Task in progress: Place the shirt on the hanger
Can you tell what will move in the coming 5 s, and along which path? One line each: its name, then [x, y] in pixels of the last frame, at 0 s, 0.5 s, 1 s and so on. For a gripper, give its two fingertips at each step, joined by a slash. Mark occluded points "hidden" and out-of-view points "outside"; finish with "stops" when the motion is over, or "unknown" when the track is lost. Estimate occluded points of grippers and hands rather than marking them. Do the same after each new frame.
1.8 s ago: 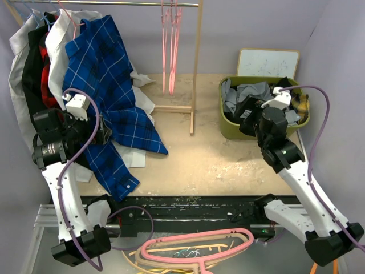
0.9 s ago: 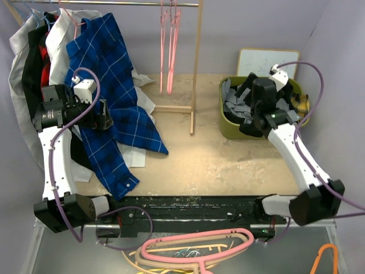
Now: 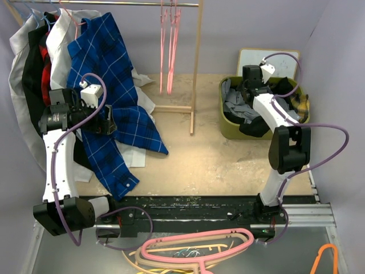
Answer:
grey shirt: [254, 102] [254, 102] [253, 102] [252, 90] [249, 77] [213, 85] [187, 129] [174, 149] [170, 150] stops
robot's left gripper: [97, 123]/[116, 127] [97, 123]/[116, 127] [97, 125]/[116, 129] [98, 126]/[117, 130] [98, 127]/[117, 130] [97, 127]/[116, 131] [94, 127]/[114, 131] [80, 122]/[102, 125] [83, 104]/[106, 118] [163, 140]/[165, 162] [171, 144]/[172, 166]
robot's right gripper: [245, 87]/[254, 93] [246, 89]/[248, 90] [239, 92]/[248, 97] [246, 86]/[246, 86] [262, 26]/[262, 26] [211, 13]/[211, 13] [139, 114]/[139, 114] [118, 137]/[122, 123] [174, 136]/[189, 124] [209, 140]/[228, 146] [213, 144]/[231, 152]

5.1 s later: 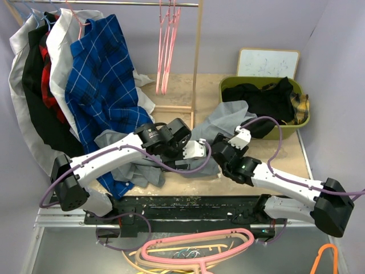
grey shirt: [170, 150] [170, 150] [170, 150] [170, 150] [170, 150] [170, 150] [171, 149] [171, 149] [169, 147] [165, 144] [164, 144]
pink hanger: [172, 46] [179, 46] [172, 46] [172, 46] [176, 46] [175, 46] [175, 46] [176, 46] [173, 46] stops
robot's left gripper: [172, 146]/[173, 168] [177, 157]/[176, 179] [195, 163]/[192, 185] [208, 169]/[206, 184] [195, 154]/[195, 154] [199, 165]/[195, 187] [210, 164]/[206, 184] [213, 167]/[211, 178] [193, 135]/[193, 135] [152, 121]/[152, 121] [129, 111]/[129, 111]
robot's right gripper: [213, 143]/[230, 151] [219, 134]/[219, 134] [214, 116]/[216, 117] [230, 105]/[242, 115] [225, 120]/[238, 128] [215, 135]/[230, 142] [216, 135]/[216, 135] [216, 131]/[216, 131] [216, 131]/[217, 131] [215, 109]/[215, 109] [188, 78]/[188, 78]

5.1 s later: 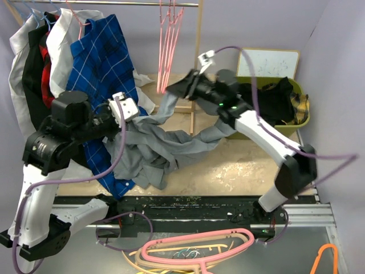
grey shirt: [163, 144] [165, 147] [165, 147] [165, 147] [158, 145] [140, 137] [139, 147] [145, 156] [155, 159] [158, 157] [159, 156]
pink hanger: [172, 46] [168, 54] [169, 47] [173, 49] [171, 51] [166, 51] [172, 50] [163, 51] [168, 50] [175, 50] [175, 50]
second pink hanger: [168, 46] [146, 55] [155, 49] [160, 49] [158, 51] [151, 51] [159, 50] [151, 51] [159, 50] stops
third pink hanger: [162, 46] [134, 51] [149, 49] [153, 49] [150, 51] [144, 51] [154, 50] [145, 51] [153, 50] stops
robot's left gripper: [132, 119]/[132, 119] [135, 134]/[135, 134] [137, 129]/[137, 129] [136, 127]/[136, 127] [129, 123]/[129, 123] [79, 77]/[79, 77] [100, 83]/[100, 83] [119, 100]/[119, 100] [131, 117]/[131, 117] [126, 107]/[142, 114] [113, 109]/[133, 119]
robot's right gripper: [166, 89]/[170, 89] [206, 102]/[220, 98] [194, 152]/[206, 135] [189, 172]/[192, 153] [183, 154]/[183, 154] [140, 113]/[140, 113] [162, 132]/[162, 132] [161, 143]/[161, 143] [182, 156]/[182, 156] [185, 137]/[198, 136] [202, 102]/[221, 94]

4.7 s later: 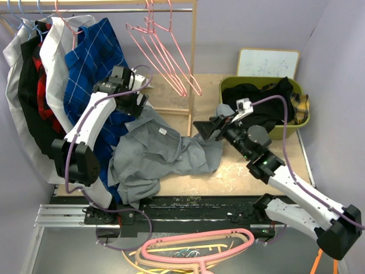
pink hanger: [176, 50] [175, 50] [173, 50] [173, 50] [179, 47] [188, 46] [198, 73] [206, 115] [200, 138] [191, 142] [184, 142]
second pink hanger: [161, 50] [157, 50] [155, 50] [154, 50] [155, 50] [159, 50] [155, 50] [152, 50] stops
third pink hanger: [152, 50] [150, 50] [149, 50] [148, 50] [148, 50] [150, 50] [148, 50] stops
robot's left gripper: [120, 109]/[138, 117] [112, 115]/[131, 126] [113, 120]/[131, 130] [118, 122]/[135, 134] [130, 122]/[145, 136] [134, 118]/[143, 126] [138, 121]/[142, 125] [142, 120]/[142, 120] [144, 118]/[144, 118] [147, 119]/[148, 119] [147, 120]/[147, 120]
robot's right gripper: [194, 122]/[209, 118] [202, 71]/[222, 65] [173, 59]/[189, 55] [173, 64]/[182, 61] [181, 60]/[182, 60] [192, 57]/[192, 57] [211, 78]/[211, 78] [217, 146]/[217, 146] [209, 153]/[210, 153] [205, 156]/[205, 156] [195, 152]/[195, 152]

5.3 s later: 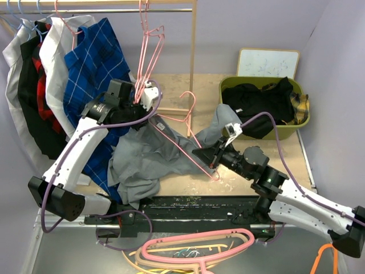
grey shirt: [158, 154] [156, 153] [154, 153] [153, 153] [153, 155] [153, 155] [153, 155] [153, 155] [153, 154] [151, 153] [148, 151]
pink hanger: [185, 140] [181, 137] [164, 141] [159, 142] [161, 146] [164, 146] [163, 148] [163, 148] [163, 146] [163, 140] [164, 128]
second pink hanger: [150, 50] [149, 49] [152, 52] [157, 52] [166, 46] [163, 50] [169, 49] [169, 50] [167, 50] [165, 50] [160, 46]
third pink hanger: [145, 50] [145, 49] [147, 51] [149, 51] [152, 49] [152, 49] [154, 49] [154, 50] [156, 50] [154, 50] [150, 47]
robot's left gripper: [148, 123]/[148, 123] [147, 118]/[147, 118] [145, 120]/[145, 120] [147, 126]/[147, 126] [139, 127]/[150, 143] [135, 117]/[143, 136] [148, 118]/[147, 136] [151, 123]/[149, 134] [153, 135]/[153, 136] [153, 129]/[153, 130] [150, 120]/[151, 120]
robot's right gripper: [193, 150]/[193, 150] [186, 152]/[186, 152] [170, 150]/[170, 149] [164, 150]/[164, 150] [165, 154]/[165, 154] [171, 157]/[171, 157] [169, 158]/[169, 158] [168, 158]/[168, 158] [169, 157]/[169, 156] [171, 157]/[181, 143] [199, 163]/[208, 148]

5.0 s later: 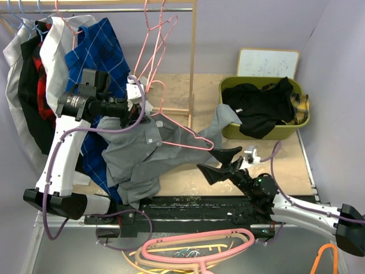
pink hanger: [164, 127] [157, 117] [157, 116] [157, 116] [156, 115] [154, 120] [154, 120] [149, 117] [144, 123] [146, 133] [147, 134]
second pink hanger: [160, 46] [151, 45] [156, 45] [156, 45] [157, 44] [165, 52] [170, 50] [186, 42] [175, 51] [181, 47] [179, 50]
robot's left gripper: [150, 119]/[150, 120] [144, 111]/[144, 111] [144, 111]/[144, 112] [143, 111]/[144, 112] [143, 111]/[143, 111] [142, 113]/[142, 113] [139, 114]/[139, 114] [135, 108]/[135, 109] [128, 114]/[128, 114] [131, 124]/[131, 125] [131, 126]/[131, 126]
robot's right gripper: [197, 164]/[206, 150] [176, 158]/[186, 148] [168, 152]/[177, 145] [166, 153]/[176, 145] [168, 140]/[169, 139] [187, 138]/[187, 138] [190, 140]/[190, 140] [195, 129]/[195, 129] [202, 139]/[218, 130] [182, 138]/[191, 122] [164, 148]/[167, 132]

